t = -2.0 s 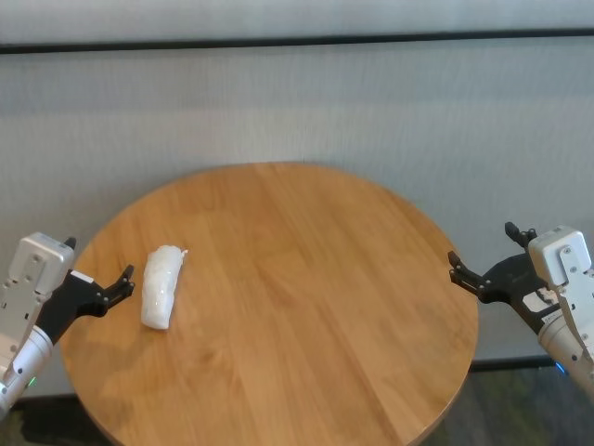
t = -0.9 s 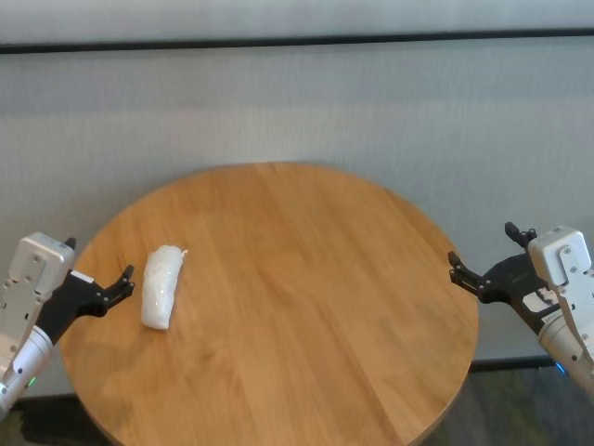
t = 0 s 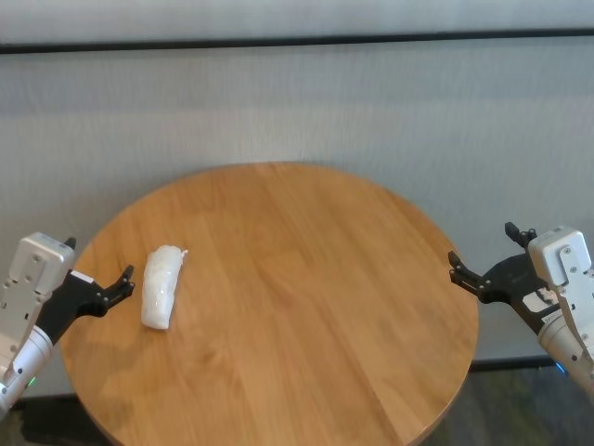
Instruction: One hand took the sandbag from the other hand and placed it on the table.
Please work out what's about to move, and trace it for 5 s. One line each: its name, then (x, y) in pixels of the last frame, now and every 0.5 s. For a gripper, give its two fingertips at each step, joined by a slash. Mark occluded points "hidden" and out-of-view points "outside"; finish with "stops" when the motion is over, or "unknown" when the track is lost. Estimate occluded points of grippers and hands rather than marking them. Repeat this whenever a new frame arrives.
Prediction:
robot's left gripper: (74, 227)/(128, 254) (75, 227)/(129, 254) (89, 232)/(141, 260) (113, 248)/(160, 276) (123, 261)/(170, 285) (131, 268)/(177, 290) (131, 270)/(177, 290) (129, 274)/(176, 290) (131, 278)/(178, 293) stops

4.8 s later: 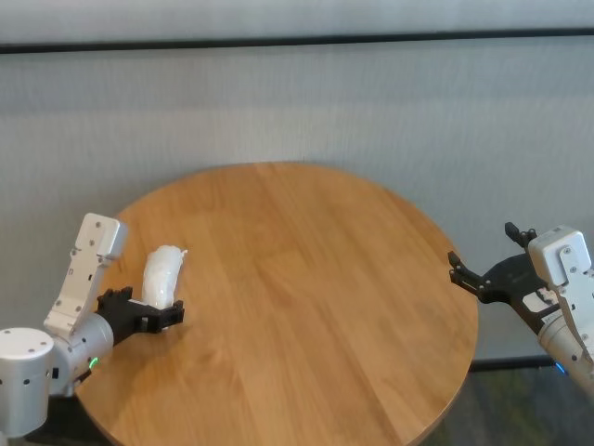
white sandbag: (162, 286) (162, 286) (162, 286) (163, 285) (166, 283) (167, 282) (167, 282) (167, 282) (168, 282) (168, 282) (173, 278)
robot's left gripper: (129, 281)/(177, 295) (131, 285)/(178, 301) (131, 288)/(178, 304) (133, 288)/(176, 302) (139, 289)/(170, 300) (144, 291)/(165, 298) (145, 291)/(163, 298) (146, 292)/(163, 297) (146, 292)/(163, 297) (148, 291)/(165, 296) (152, 286)/(169, 292)

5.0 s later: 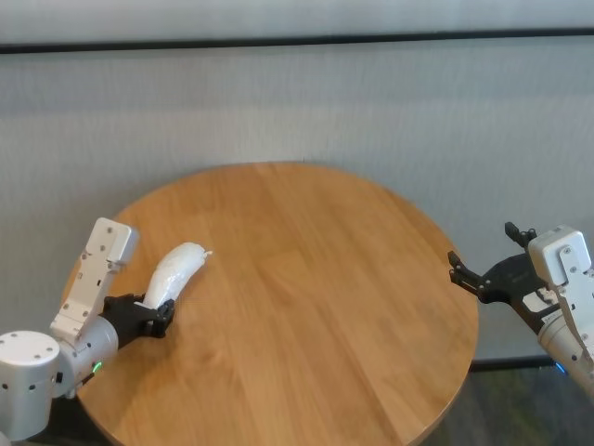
white sandbag: (173, 278) (187, 269) (203, 265) (226, 265) (247, 251) (271, 236) (289, 226) (309, 230) (335, 240) (336, 244) (338, 248)
robot's left gripper: (152, 286)/(169, 292) (163, 278)/(180, 285) (177, 270)/(193, 278) (199, 267)/(214, 278) (224, 258)/(239, 270) (246, 244)/(261, 257) (265, 235)/(280, 248) (285, 237)/(299, 252) (305, 244)/(319, 261) (314, 251)/(327, 268) (316, 254)/(328, 272)

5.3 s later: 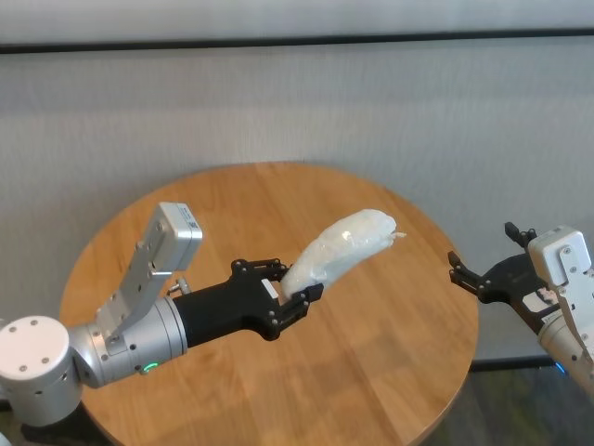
robot's right gripper: (451, 251)/(502, 225) (451, 251)/(502, 225) (451, 251)/(502, 225) (451, 251)/(502, 225) (448, 250)/(499, 223) (449, 243)/(498, 214) (447, 241)/(492, 207) (435, 254)/(469, 206) (419, 272)/(442, 214) (397, 279)/(415, 218) (385, 267)/(406, 209)

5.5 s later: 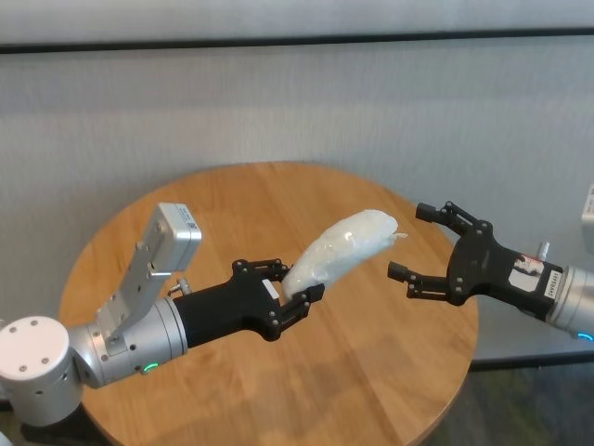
robot's right gripper: (389, 264)/(415, 211) (395, 258)/(424, 217) (394, 253)/(424, 226) (387, 253)/(416, 234) (384, 250)/(409, 238) (375, 244)/(398, 238) (359, 240)/(380, 239) (354, 230)/(373, 237) (348, 223)/(365, 236) (342, 225)/(359, 238) (339, 227)/(356, 240)

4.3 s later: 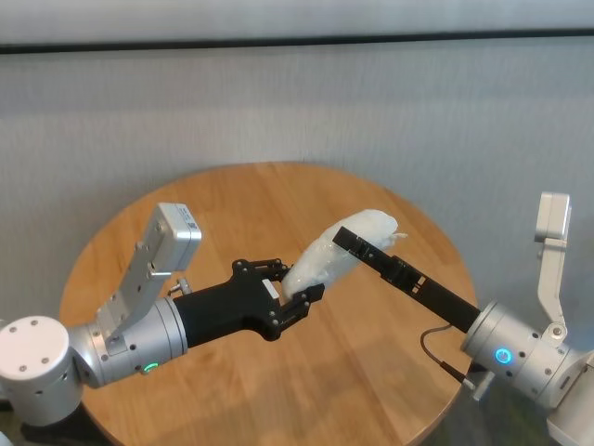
robot's right gripper: (343, 224)/(360, 237) (341, 226)/(358, 239) (335, 228)/(353, 241) (332, 229)/(351, 242) (333, 229)/(349, 240) stops

